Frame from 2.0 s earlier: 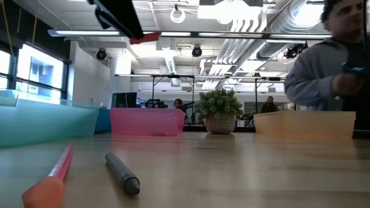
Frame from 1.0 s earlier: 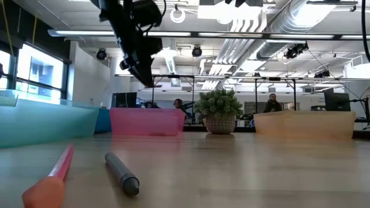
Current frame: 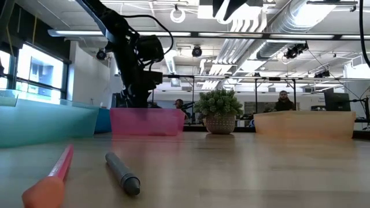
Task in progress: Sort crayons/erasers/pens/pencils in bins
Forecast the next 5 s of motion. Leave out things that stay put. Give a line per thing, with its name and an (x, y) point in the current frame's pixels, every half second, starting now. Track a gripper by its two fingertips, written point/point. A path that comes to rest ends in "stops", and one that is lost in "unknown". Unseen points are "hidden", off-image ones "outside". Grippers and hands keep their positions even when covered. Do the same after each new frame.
robot's left gripper: (144, 117)/(146, 117) (146, 113)/(148, 114) (147, 93)/(150, 94) (139, 83)/(142, 82) (116, 77)/(119, 74) (91, 65)/(97, 59) (34, 54)/(41, 46) outside outside outside outside
robot's right gripper: (215, 17)/(225, 20) (211, 19)/(221, 23) (210, 23)/(220, 26) (210, 24)/(220, 27) (211, 22)/(220, 27) (194, 6)/(204, 14) outside/(192, 6) (158, 4)/(176, 23) outside/(118, 22) outside outside

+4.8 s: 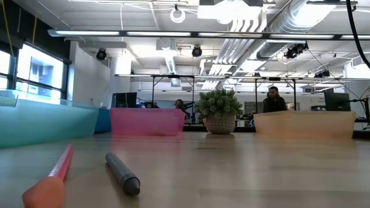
gray crayon: (123, 173) (123, 173) (123, 173) (123, 173) (123, 173) (123, 173) (123, 173) (124, 173) (144, 174) (170, 162) (129, 101)
robot's right gripper: outside outside outside (73, 25)/(115, 54) (101, 113)/(143, 126) (104, 142)/(149, 152) (109, 167)/(154, 174) (133, 172)/(175, 177) (156, 177)/(183, 179) (191, 178)/(194, 178) (179, 168)/(182, 168)

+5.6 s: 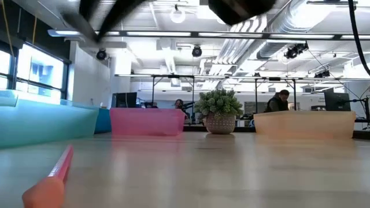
gray crayon: (80, 27) hidden hidden hidden hidden hidden hidden hidden (81, 31) (82, 64) (83, 87)
robot's left gripper: outside outside outside outside outside outside outside outside (82, 19)/(83, 18) (79, 58)/(80, 58) (87, 77)/(88, 77)
robot's right gripper: (96, 43)/(99, 45) outside outside outside outside outside outside outside outside outside outside/(149, 7)

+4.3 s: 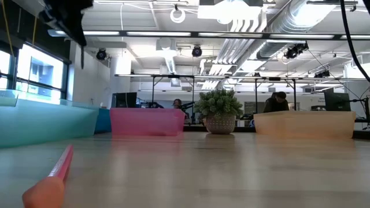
gray crayon: (82, 56) (83, 79) (83, 91) hidden hidden hidden hidden hidden hidden hidden hidden
robot's left gripper: (84, 43)/(84, 43) (86, 71)/(87, 71) (85, 92)/(86, 92) (80, 97)/(86, 97) (76, 82)/(81, 81) (66, 59)/(69, 53) (58, 55)/(59, 47) (61, 55)/(63, 49) (68, 46)/(69, 36) (94, 16)/outside (125, 4)/outside
robot's right gripper: outside outside/(149, 7) outside/(156, 12) outside/(158, 14) outside outside outside outside outside/(208, 12) outside/(230, 1) outside

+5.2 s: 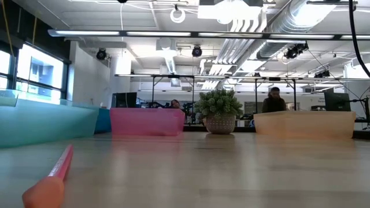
pink pencil with orange eraser cap: (52, 180) (52, 180) (52, 180) (65, 179) (85, 178) (100, 172) (140, 128) hidden hidden hidden hidden
robot's left gripper: (131, 8)/outside (114, 52)/(79, 42) (101, 132)/(56, 141) (99, 175)/(58, 192) (112, 176)/(95, 182) (97, 185)/(96, 185) (104, 169)/(104, 169) (203, 63)/(203, 63) outside outside outside

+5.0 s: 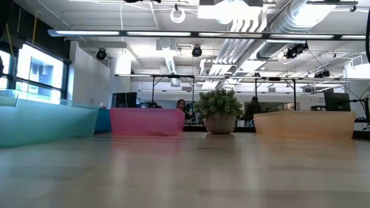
pink pencil with orange eraser cap: hidden hidden hidden hidden (238, 3) (239, 15) (255, 41) (278, 72) (287, 99) hidden hidden
robot's left gripper: outside outside outside outside outside (204, 22)/(205, 18) (192, 27)/(193, 25) (190, 29)/(191, 28) (190, 30)/(191, 28) (181, 15)/(183, 12) (159, 7)/(159, 3)
robot's right gripper: outside outside outside outside outside (228, 2)/(228, 2) (248, 34)/(248, 34) (267, 67)/(267, 67) (280, 98)/(280, 98) (283, 114)/(284, 113) (275, 103)/(280, 102)

